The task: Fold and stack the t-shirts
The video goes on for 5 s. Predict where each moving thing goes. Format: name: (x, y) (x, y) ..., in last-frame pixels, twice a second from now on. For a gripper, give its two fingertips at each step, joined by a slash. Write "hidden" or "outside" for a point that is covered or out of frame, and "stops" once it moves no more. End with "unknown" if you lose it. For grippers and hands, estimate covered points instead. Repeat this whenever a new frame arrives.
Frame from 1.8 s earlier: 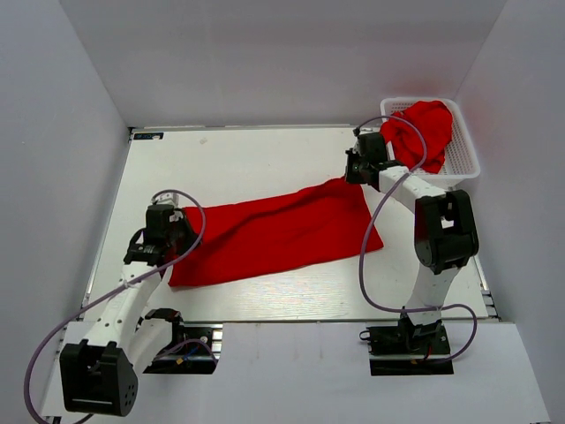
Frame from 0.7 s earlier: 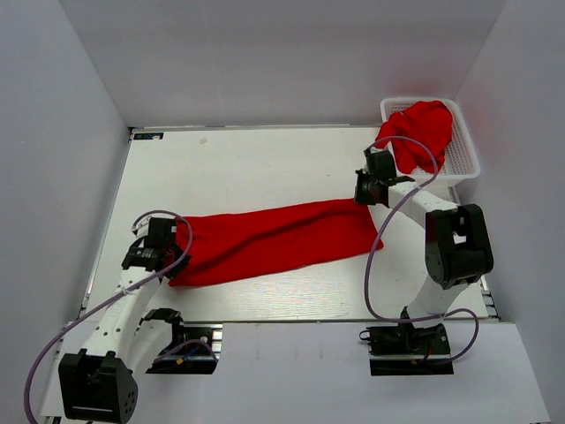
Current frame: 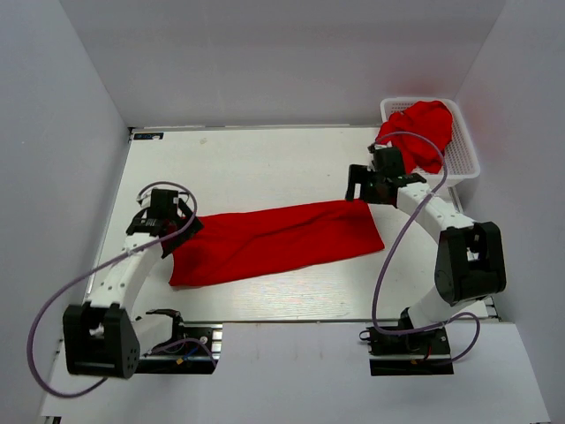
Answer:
red t-shirt: (275, 242) (274, 241) (271, 238) (268, 228) (264, 214) (261, 200) (275, 207) (279, 209) stops
robot's left gripper: (174, 246)/(198, 228) (196, 232)/(219, 218) (193, 226)/(216, 212) (190, 217)/(213, 204) (198, 179)/(220, 169) (250, 130)/(265, 125) (295, 135)/(310, 134) (270, 97)/(293, 100) (227, 222)/(252, 219) (229, 276)/(253, 274) (246, 280)/(258, 280)
robot's right gripper: (346, 197)/(371, 199) (314, 202)/(336, 198) (326, 216)/(350, 209) (354, 241)/(382, 238) (310, 221)/(332, 218) (288, 273)/(300, 260) (278, 280)/(284, 265) (280, 248)/(296, 233) (294, 265)/(314, 255) (292, 277)/(311, 271) (292, 280)/(307, 276)

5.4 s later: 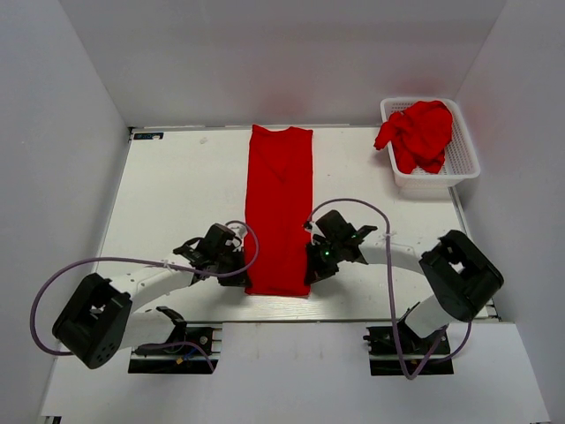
red t-shirt: (279, 211) (279, 199) (278, 187) (278, 180) (279, 178) (279, 177) (279, 177) (279, 177) (280, 177) (280, 184) (280, 197)
robot's left gripper: (251, 284)/(251, 284) (258, 256)/(258, 256) (256, 213)/(256, 213) (255, 187)/(255, 187) (255, 181)/(255, 181) (239, 160)/(254, 153) (223, 154)/(244, 145) (235, 199)/(257, 196) (245, 217)/(264, 216) (254, 223)/(254, 223) (256, 237)/(256, 237)
robot's right gripper: (305, 283)/(305, 283) (299, 264)/(299, 264) (299, 222)/(299, 222) (301, 192)/(301, 192) (303, 187)/(303, 187) (291, 162)/(304, 172) (308, 157)/(322, 167) (301, 211)/(318, 214) (297, 221)/(314, 224) (306, 230)/(306, 230) (312, 241)/(312, 241)

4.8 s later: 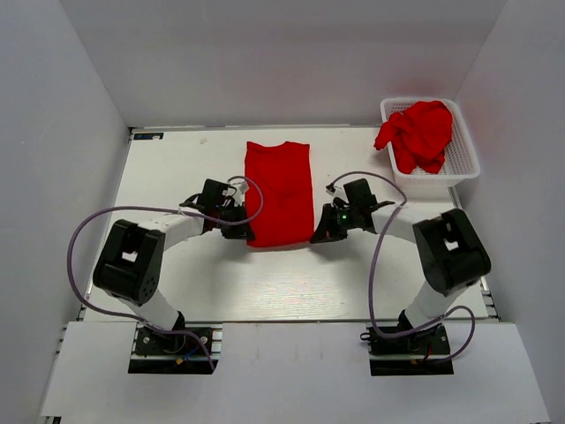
red t-shirt: (279, 195) (281, 195) (280, 179) (280, 170) (279, 170) (279, 168) (279, 168) (279, 168) (271, 167) (232, 164) (194, 159)
robot's left gripper: (254, 237)/(254, 237) (259, 221)/(259, 221) (256, 166)/(256, 166) (259, 147)/(259, 147) (262, 145)/(262, 145) (246, 138)/(263, 130) (244, 151)/(263, 151) (247, 160)/(263, 165) (260, 162)/(260, 162) (208, 156)/(208, 156) (160, 140)/(160, 140)
robot's right gripper: (311, 240)/(311, 240) (312, 225)/(312, 225) (308, 170)/(308, 170) (309, 149)/(309, 149) (311, 150)/(311, 150) (305, 135)/(321, 139) (310, 153)/(327, 156) (322, 173)/(342, 174) (362, 179)/(389, 182) (368, 180)/(395, 185) (375, 167)/(403, 174)

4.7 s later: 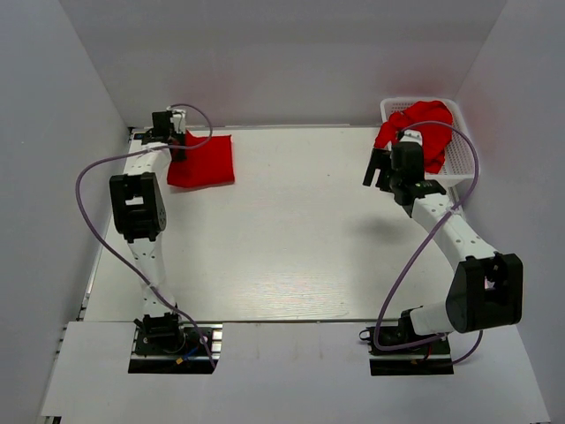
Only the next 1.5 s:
red t-shirt: (201, 161) (188, 158) (174, 154) (164, 152)
robot's left gripper: (180, 156)/(180, 156) (150, 140)/(150, 140) (141, 142)/(141, 142) (132, 134)/(158, 134)
robot's right gripper: (369, 175)/(397, 181) (380, 164)/(409, 171) stops

